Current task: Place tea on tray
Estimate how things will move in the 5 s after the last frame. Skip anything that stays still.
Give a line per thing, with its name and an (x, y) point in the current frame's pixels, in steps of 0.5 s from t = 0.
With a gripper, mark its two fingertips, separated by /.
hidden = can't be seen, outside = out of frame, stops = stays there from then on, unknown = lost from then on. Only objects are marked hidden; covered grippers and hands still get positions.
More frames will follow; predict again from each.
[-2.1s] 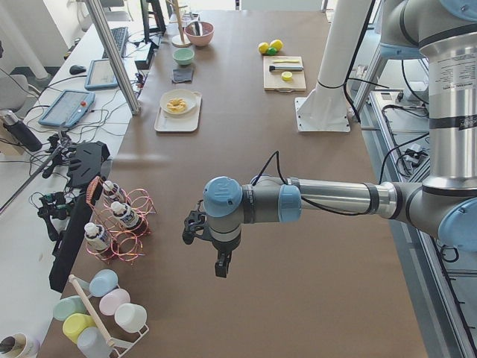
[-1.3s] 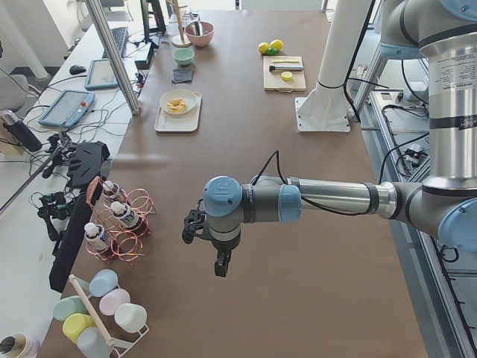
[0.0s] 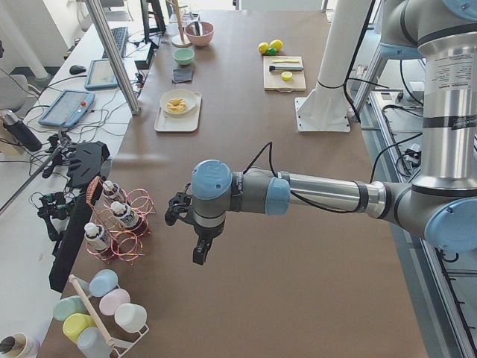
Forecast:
left gripper: (198, 264)/(200, 259) (182, 256)/(185, 250) (166, 248)/(169, 242) (147, 245)/(150, 239) (132, 242)/(135, 234) (131, 228)/(134, 220) (128, 218)/(131, 209) (119, 216)/(122, 206) (117, 216)/(120, 205) stops
right gripper: outside outside (221, 10)/(223, 11) (219, 14)/(220, 15) (215, 20)/(217, 21) (213, 27)/(215, 29) (212, 33)/(214, 35) stops

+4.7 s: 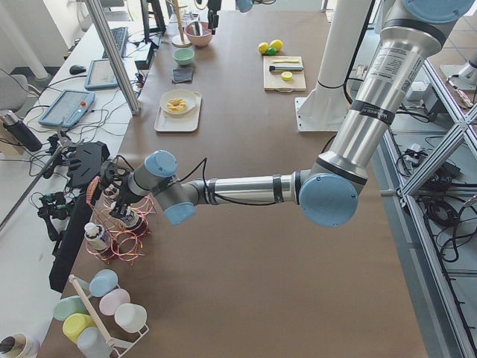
tea bottle with white cap: (129, 218) (129, 218) (127, 216) (125, 212) (121, 196) (117, 180) (142, 157) (174, 132) (195, 118) (210, 110) (225, 102)
left gripper: (114, 216)/(117, 204) (115, 213)/(117, 204) (115, 210)/(116, 202) (113, 206)/(115, 197) (107, 186)/(109, 178) (101, 167)/(103, 158) (129, 144)/(130, 136) (166, 120)/(167, 113) (189, 106)/(189, 100) (205, 97)/(205, 92) (222, 89)/(221, 84)
right gripper: (212, 33)/(214, 35) (212, 33)/(214, 35) (212, 33)/(214, 35) (212, 33)/(214, 35) (212, 33)/(214, 35) (212, 33)/(214, 35) (211, 37)/(216, 40) (211, 42)/(220, 46) (212, 45)/(221, 50) (213, 48)/(223, 53) (214, 51)/(224, 55)

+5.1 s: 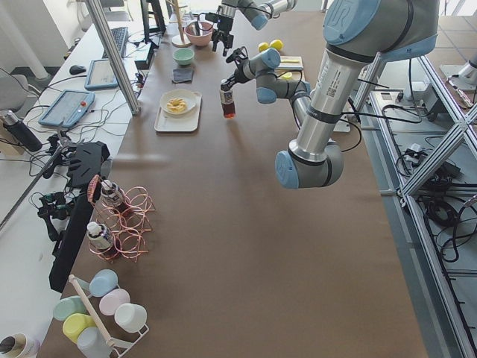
left gripper: (225, 87)/(224, 82) (230, 89)/(229, 83) (232, 88)/(231, 83) (230, 90)/(227, 86) (220, 138)/(219, 134) (211, 186)/(212, 181) (203, 223)/(206, 217) (203, 224)/(205, 218) stops
right gripper: (214, 51)/(224, 56) (214, 52)/(224, 56) (214, 52)/(225, 57) (215, 54)/(226, 58) (221, 61)/(231, 67) (226, 68)/(236, 75) (230, 74)/(240, 82) (231, 75)/(239, 83) stops

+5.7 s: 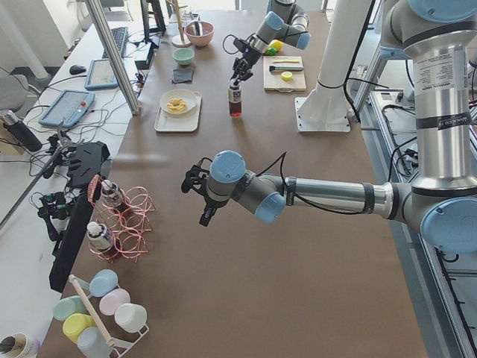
tea bottle with white cap: (235, 100) (215, 93) (202, 95) (191, 102) (180, 109) stops
left gripper: (202, 226)/(204, 220) (203, 227)/(205, 221) (204, 228)/(206, 222) (204, 229)/(207, 223) (205, 231)/(207, 225) (206, 233)/(208, 227) (206, 235)/(208, 229) (218, 257)/(220, 251) (234, 287)/(235, 281) (244, 301)/(244, 295) (250, 305)/(251, 299)
right gripper: (233, 79)/(236, 84) (211, 71)/(215, 76) (197, 74)/(200, 78) (185, 81)/(188, 85) (174, 88)/(176, 93) (170, 87)/(172, 93) (169, 84)/(171, 91) (183, 65)/(184, 71) (202, 41)/(203, 45) (217, 27)/(218, 29) (229, 18)/(229, 21)

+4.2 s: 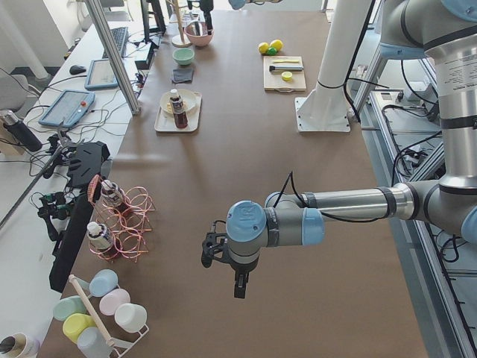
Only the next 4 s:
left gripper: (239, 298)/(240, 292) (246, 302)/(246, 296) (253, 307)/(253, 301) (259, 311)/(259, 305) (260, 314)/(260, 308) (262, 316)/(261, 310) stops
right gripper: (209, 32)/(210, 35) (221, 24)/(222, 26) (233, 15)/(234, 17) (243, 8)/(244, 10) stops

